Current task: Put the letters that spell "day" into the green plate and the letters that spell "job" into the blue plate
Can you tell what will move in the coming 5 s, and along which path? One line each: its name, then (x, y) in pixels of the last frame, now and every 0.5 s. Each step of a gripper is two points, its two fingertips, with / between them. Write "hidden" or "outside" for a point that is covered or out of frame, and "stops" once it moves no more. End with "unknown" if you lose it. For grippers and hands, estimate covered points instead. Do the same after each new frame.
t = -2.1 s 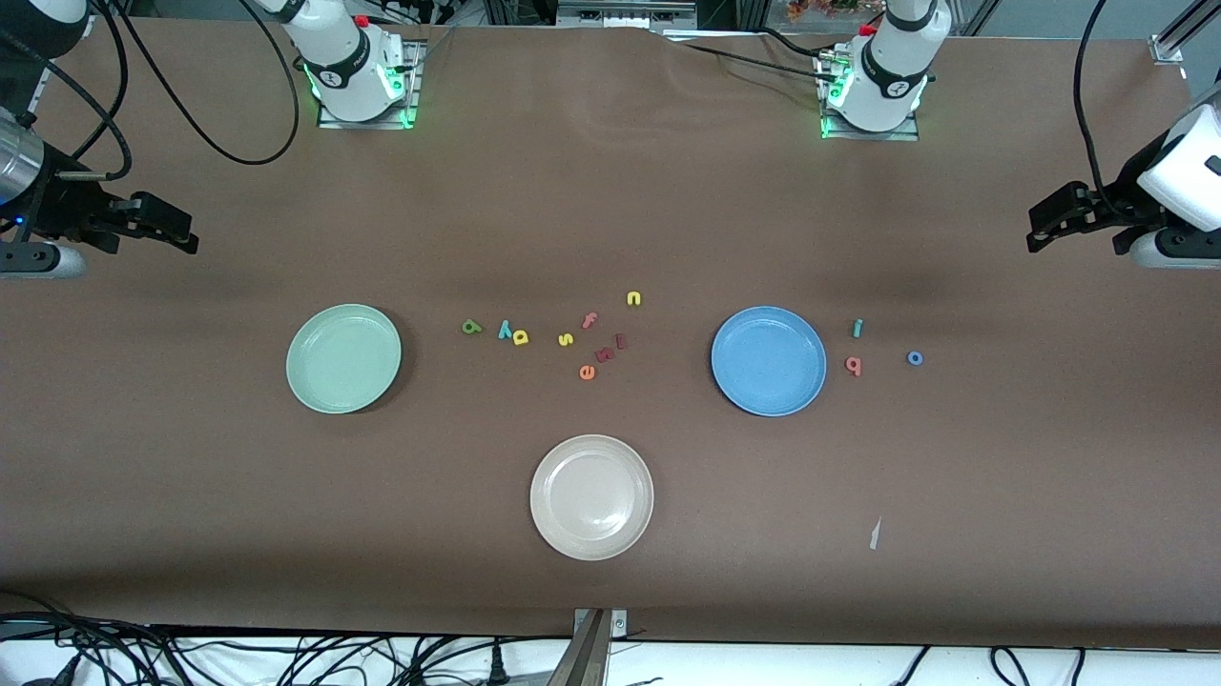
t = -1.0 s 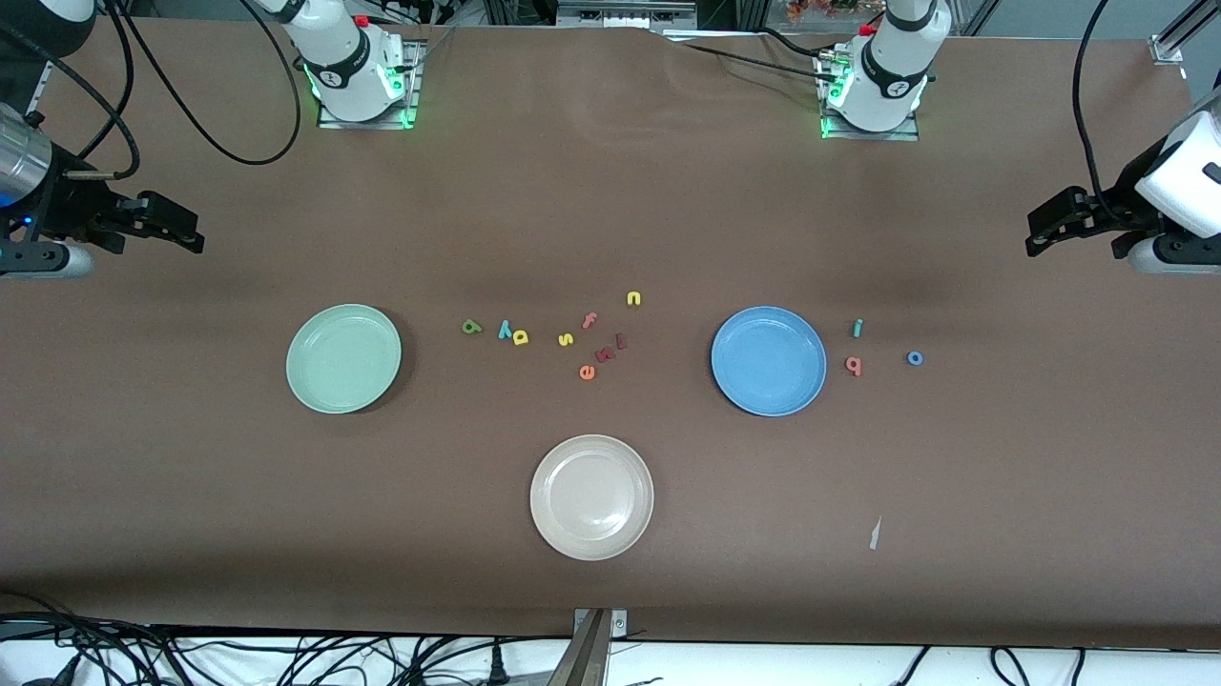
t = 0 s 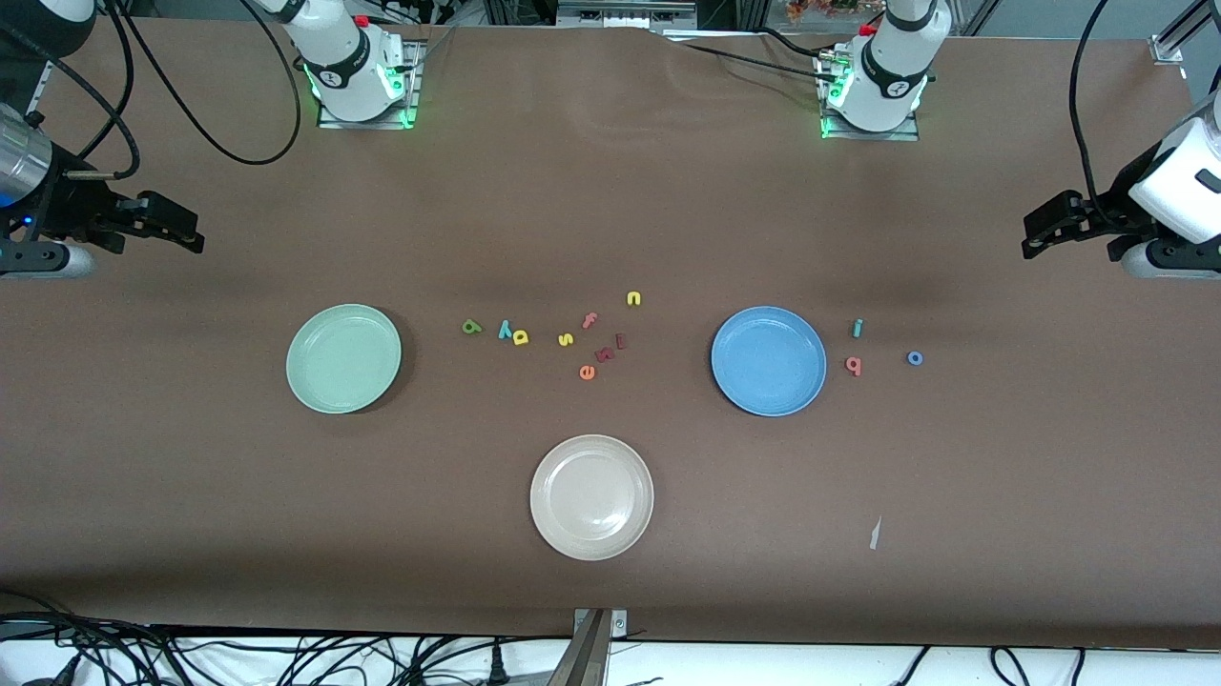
robot's left gripper: (1028, 250)/(1106, 252) (1027, 251)/(1106, 253) (1027, 251)/(1107, 254) (1027, 252)/(1106, 254) (1026, 252)/(1105, 254) (1026, 253)/(1105, 255) (1029, 254)/(1108, 256) (1028, 256)/(1106, 258) (1027, 257)/(1104, 258) (1046, 294)/(1117, 289) (1024, 350)/(1085, 342)
robot's right gripper: (126, 247)/(198, 246) (127, 246)/(199, 246) (127, 245)/(199, 245) (128, 245)/(200, 244) (135, 245)/(207, 244) (148, 249)/(219, 247) (149, 249)/(220, 247) (150, 248)/(221, 246) (150, 248)/(221, 246) (187, 258)/(258, 255) (301, 277)/(368, 280)

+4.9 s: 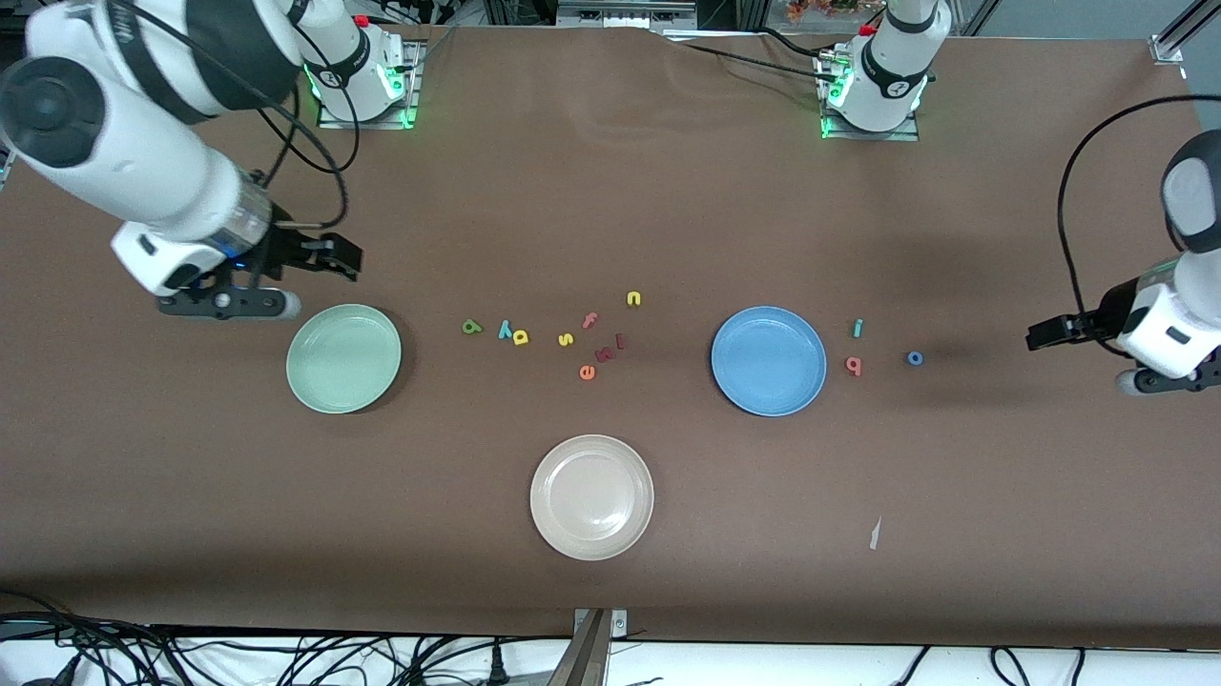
robot's left gripper: (1032, 342)/(1094, 334) (993, 363)/(1047, 352) (941, 382)/(989, 367) (914, 378)/(952, 365) (907, 372)/(939, 362) (902, 365)/(932, 355) (901, 365)/(928, 357) (907, 365)/(921, 361) (918, 368)/(931, 364) (864, 363)/(877, 357) (802, 351)/(814, 343)
robot's right gripper: (282, 274)/(350, 275) (364, 300)/(423, 314) (393, 304)/(443, 322) (434, 309)/(477, 329) (448, 313)/(490, 334) (449, 313)/(489, 333) (450, 313)/(487, 332) (452, 316)/(485, 333) (458, 319)/(485, 331) stops

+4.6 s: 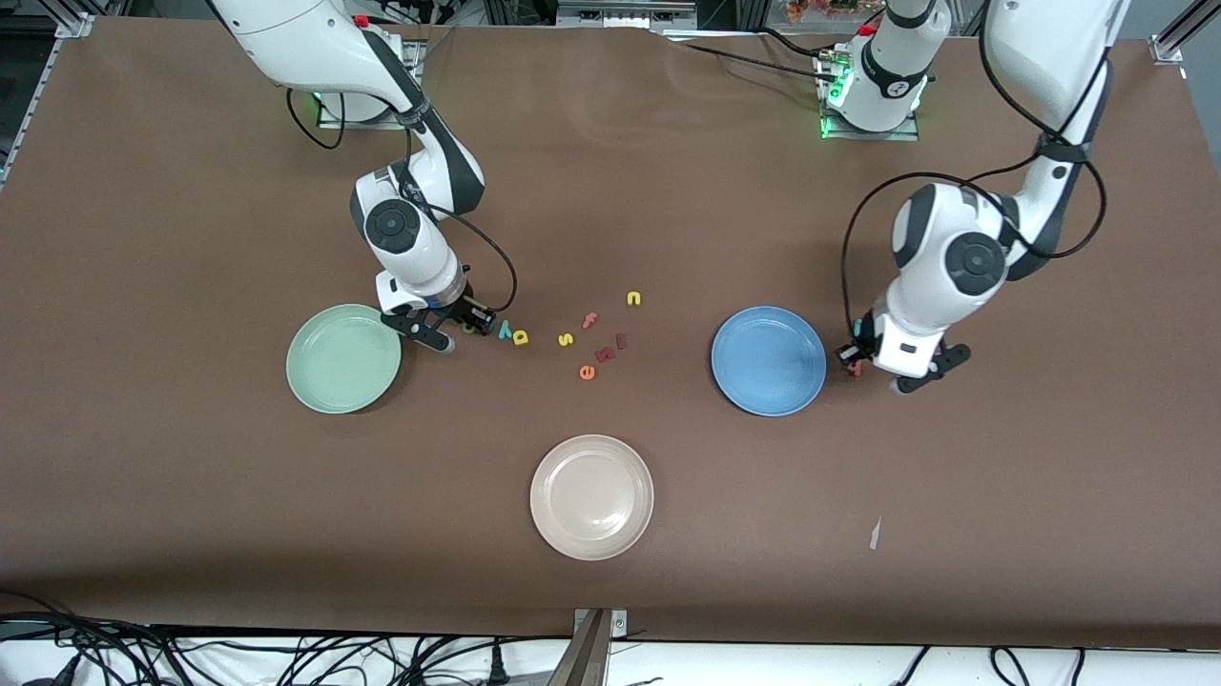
green letter d: (471, 326) (458, 326) (445, 326) (416, 333) (358, 354) (345, 358) stops
robot's left gripper: (846, 361)/(858, 354) (798, 350)/(810, 342) (787, 354)/(817, 333) (841, 368)/(871, 347) (841, 374)/(869, 355) (838, 374)/(865, 356) (842, 372)/(867, 356) (848, 370)/(861, 361) (851, 375)/(864, 367) (849, 381)/(862, 371) (790, 366)/(802, 356)
robot's right gripper: (459, 321)/(482, 332) (460, 323)/(481, 332) (461, 325)/(477, 332) (390, 323)/(409, 328) (321, 323)/(358, 330) (381, 333)/(425, 347) (462, 325)/(502, 344) (494, 323)/(525, 351) (523, 322)/(548, 355) stops

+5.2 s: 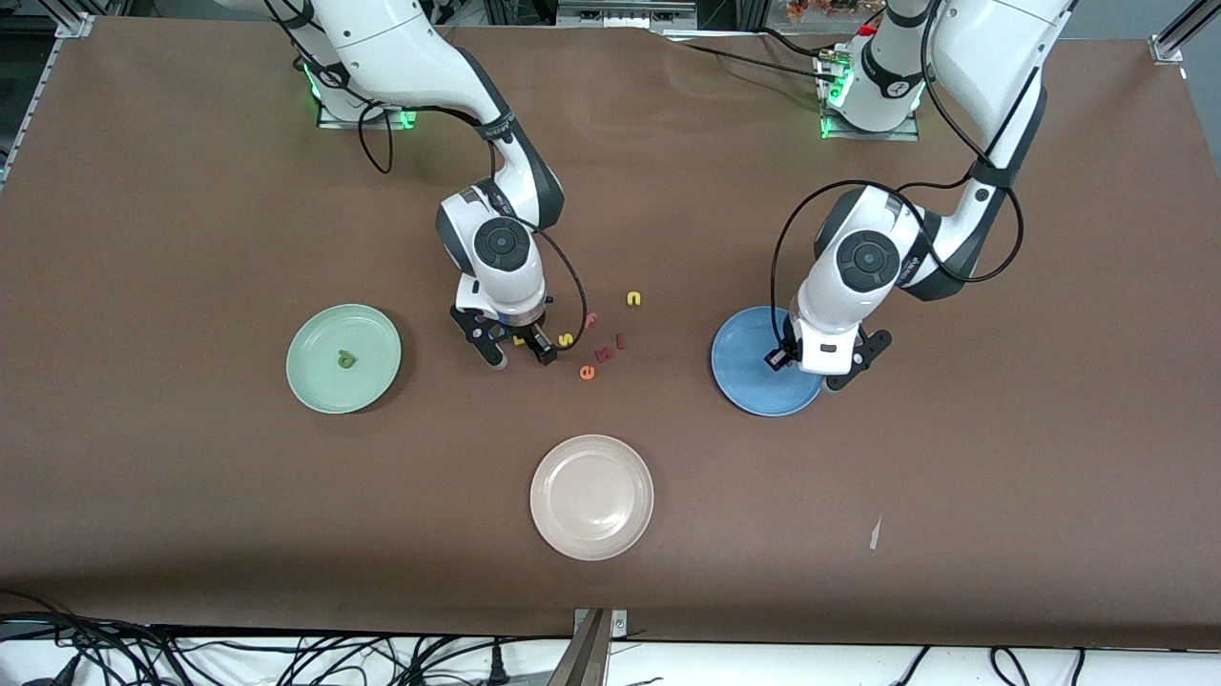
robot's left gripper: (778, 362)/(791, 351) (793, 369)/(826, 341) (842, 366)/(877, 341) (871, 350)/(908, 329) (859, 340)/(893, 321) (851, 337)/(879, 322) (847, 339)/(872, 326) (850, 338)/(867, 328) (851, 336)/(862, 330) (853, 334)/(857, 332) (864, 341)/(869, 338)
robot's right gripper: (516, 328)/(540, 358) (518, 332)/(538, 357) (511, 336)/(532, 360) (513, 338)/(530, 358) (516, 341)/(529, 355) (518, 342)/(527, 352) (499, 341)/(509, 350) (410, 342)/(423, 350) (313, 322)/(331, 329) (316, 318)/(353, 331) (393, 327)/(429, 346)

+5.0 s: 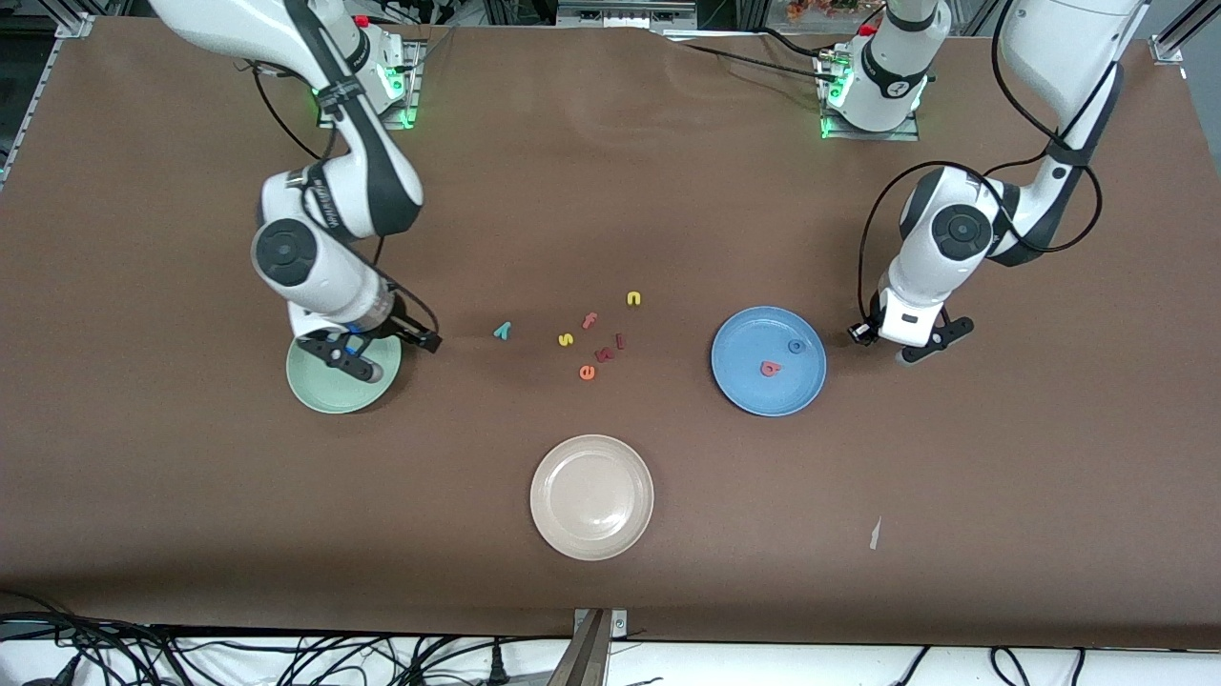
teal letter y: (504, 330) hidden hidden hidden hidden hidden hidden hidden (372, 360) stops
robot's left gripper: (864, 341)/(869, 338) (846, 345)/(850, 342) (783, 327)/(787, 324) (768, 330)/(773, 326) (766, 341)/(783, 327) (835, 358)/(873, 331) (948, 351)/(1005, 323) (1018, 326)/(1089, 303) (1045, 290)/(1120, 283) (1052, 283)/(1129, 281) (1038, 286)/(1114, 285)
robot's right gripper: (392, 327)/(428, 346) (468, 318)/(500, 339) (477, 323)/(509, 343) (485, 323)/(516, 341) (491, 328)/(511, 339) (495, 330)/(507, 337) (486, 331)/(497, 337) (382, 319)/(395, 323) (316, 302)/(342, 310) (292, 299)/(344, 313) (214, 243)/(281, 254)

